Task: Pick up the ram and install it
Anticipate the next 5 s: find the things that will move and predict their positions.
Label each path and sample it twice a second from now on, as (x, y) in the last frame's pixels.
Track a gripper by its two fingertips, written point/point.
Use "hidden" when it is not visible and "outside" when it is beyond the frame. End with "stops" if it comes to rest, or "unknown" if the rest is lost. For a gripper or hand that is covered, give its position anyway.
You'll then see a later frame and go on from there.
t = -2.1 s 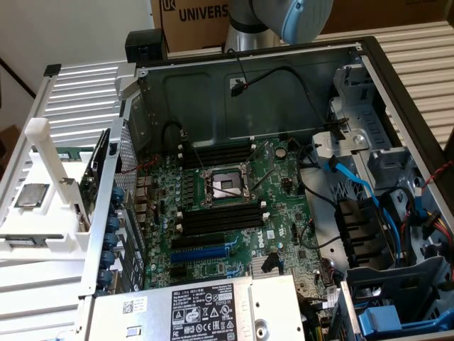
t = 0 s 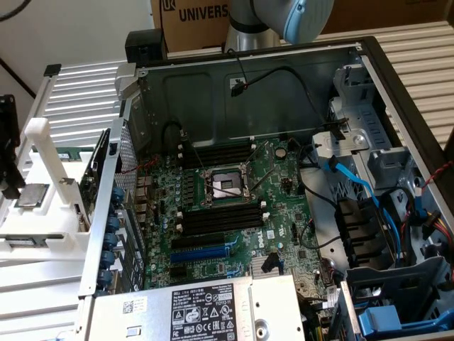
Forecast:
black robot gripper: (12, 198)/(19, 187) (15, 205)/(21, 194) (17, 212)/(24, 201) (19, 220)/(26, 208) (22, 228)/(28, 216) (25, 233)/(30, 221) (26, 232)/(32, 222) (27, 235)/(32, 224) (28, 238)/(34, 227) (30, 240)/(35, 229) (32, 243)/(37, 231)

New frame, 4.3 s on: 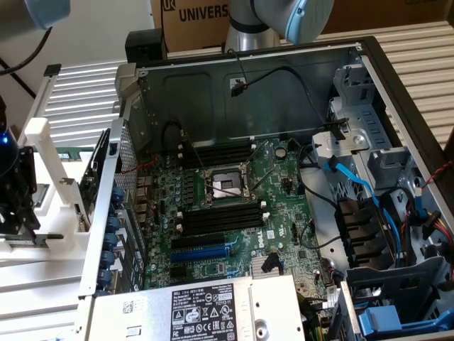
green RAM stick: (30, 241) (30, 241) (30, 241) (30, 241) (30, 241) (30, 241) (28, 237) (23, 227) (17, 217) (9, 207) (3, 195)
black robot gripper: (29, 239)/(35, 229) (31, 242)/(36, 231) (33, 244)/(38, 232) (34, 244)/(38, 235) (34, 244)/(37, 238) (35, 243)/(36, 239) (32, 239)/(33, 235) (26, 228)/(28, 225) (20, 219)/(22, 215) (12, 208)/(14, 204) (4, 195)/(6, 191)

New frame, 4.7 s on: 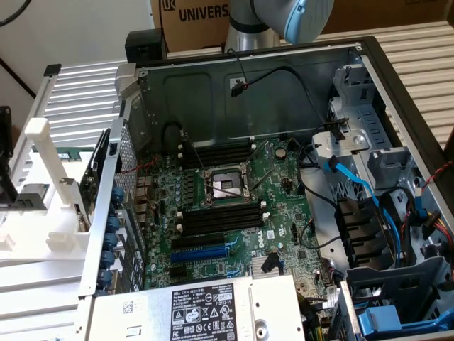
green RAM stick: (6, 202) (1, 189) (0, 177) (0, 164) (0, 151) (1, 139) (3, 127) (5, 114) (19, 106) (33, 97) (47, 88)
black robot gripper: (8, 203)/(11, 200) (1, 190)/(3, 186) outside outside outside outside outside (10, 113)/(12, 109) (25, 104)/(27, 101) (39, 95)/(41, 92) (54, 87)/(56, 83)

